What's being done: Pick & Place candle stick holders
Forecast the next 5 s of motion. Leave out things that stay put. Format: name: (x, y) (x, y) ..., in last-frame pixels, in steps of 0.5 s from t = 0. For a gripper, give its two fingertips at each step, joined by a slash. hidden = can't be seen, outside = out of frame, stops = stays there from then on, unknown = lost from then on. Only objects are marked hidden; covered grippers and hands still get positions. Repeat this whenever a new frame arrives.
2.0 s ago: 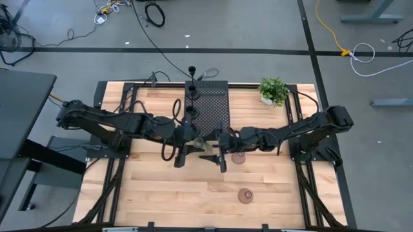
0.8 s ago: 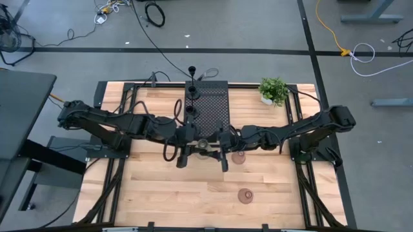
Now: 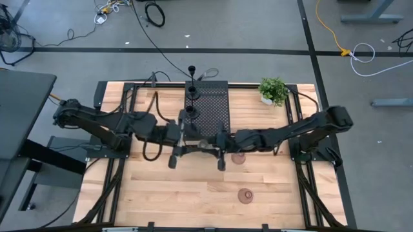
clear green glass candlestick holder: (204, 148) (209, 129) (214, 110) (218, 94) (218, 91) stops
robot's left gripper: (206, 140)/(204, 150) (193, 144)/(191, 152) (191, 143)/(189, 150) stops
robot's right gripper: (200, 148)/(200, 144) (208, 132)/(209, 127) (210, 106)/(211, 102) (217, 90)/(219, 87) (217, 87)/(219, 84) (214, 85)/(216, 83) (214, 86)/(216, 83) (212, 87)/(217, 81) (211, 90)/(217, 81) (214, 92)/(221, 82) (232, 123)/(235, 110)

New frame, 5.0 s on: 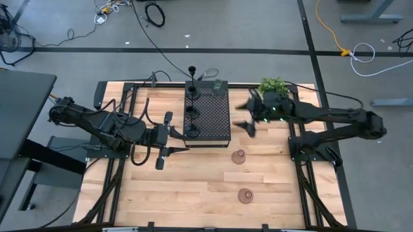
pink glass candlestick holder: (239, 157) (239, 157) (239, 157) (239, 157) (239, 157) (239, 157) (239, 157) (239, 157) (240, 158) (246, 151) (248, 132)
robot's right gripper: (232, 123)/(235, 110) (248, 155)/(249, 142) (251, 159)/(254, 146) (248, 163)/(255, 150) (243, 163)/(250, 152) (236, 161)/(244, 150) (233, 157)/(241, 147) (236, 155)/(238, 151) (236, 158)/(238, 154) (244, 153)/(246, 149) (246, 129)/(249, 124)

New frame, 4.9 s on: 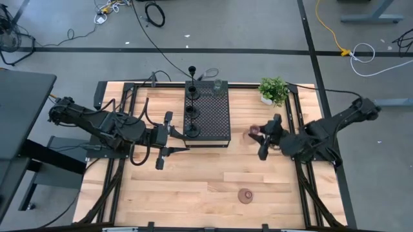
pink glass candlestick holder: (251, 135) (235, 123) (221, 113) (220, 109) stops
robot's right gripper: (249, 133)/(251, 129) (232, 116)/(234, 111) (218, 111)/(220, 107) (214, 108)/(216, 104) (215, 105)/(217, 101) (214, 106)/(216, 103) (215, 107)/(217, 103) (214, 108)/(218, 102) (213, 109)/(218, 101) (212, 111)/(219, 99) (224, 110)/(230, 97)

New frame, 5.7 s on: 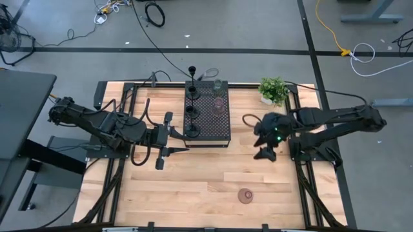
pink glass candlestick holder: (245, 196) (245, 196) (245, 196) (245, 196) (245, 196) (245, 194) (243, 187) (242, 180) (235, 161) (227, 141) (222, 129)
robot's right gripper: (254, 158)/(255, 147) (256, 176)/(259, 164) (252, 197)/(255, 184) (249, 202)/(252, 188) (243, 206)/(245, 192) (239, 201)/(241, 190) (237, 194)/(238, 189) (235, 183)/(236, 177) (229, 155)/(231, 150) (222, 132)/(224, 127) (215, 129)/(217, 124)

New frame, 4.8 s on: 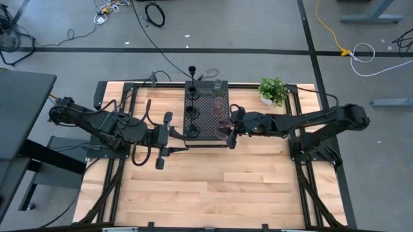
robot's right gripper: (217, 129)/(220, 124) (215, 128)/(217, 123) (212, 128)/(214, 123) (213, 127)/(215, 122) (210, 126)/(212, 121) (210, 126)/(212, 121) (209, 126)/(213, 118) (208, 126)/(212, 116) (208, 126)/(213, 113) (212, 123)/(217, 109) (229, 136)/(229, 120)

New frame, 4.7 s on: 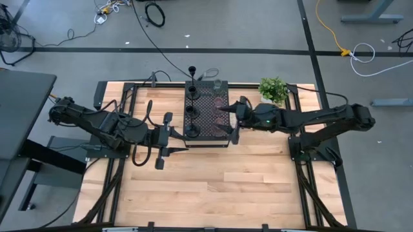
robot's left gripper: (190, 141)/(189, 149) (177, 129)/(177, 136) (162, 121)/(164, 127) (164, 119)/(166, 124) (166, 120)/(168, 125) (167, 125)/(168, 130) (167, 125)/(168, 130) (160, 120)/(162, 124) (155, 115)/(155, 119) stops
robot's right gripper: (215, 124)/(219, 110) (237, 131)/(240, 116) (247, 139)/(249, 124) (249, 127)/(251, 114) (249, 133)/(251, 121) (248, 135)/(250, 122) (248, 135)/(250, 122) (260, 127)/(261, 114) (282, 117)/(280, 105) (280, 116)/(279, 104) (260, 139)/(260, 125)

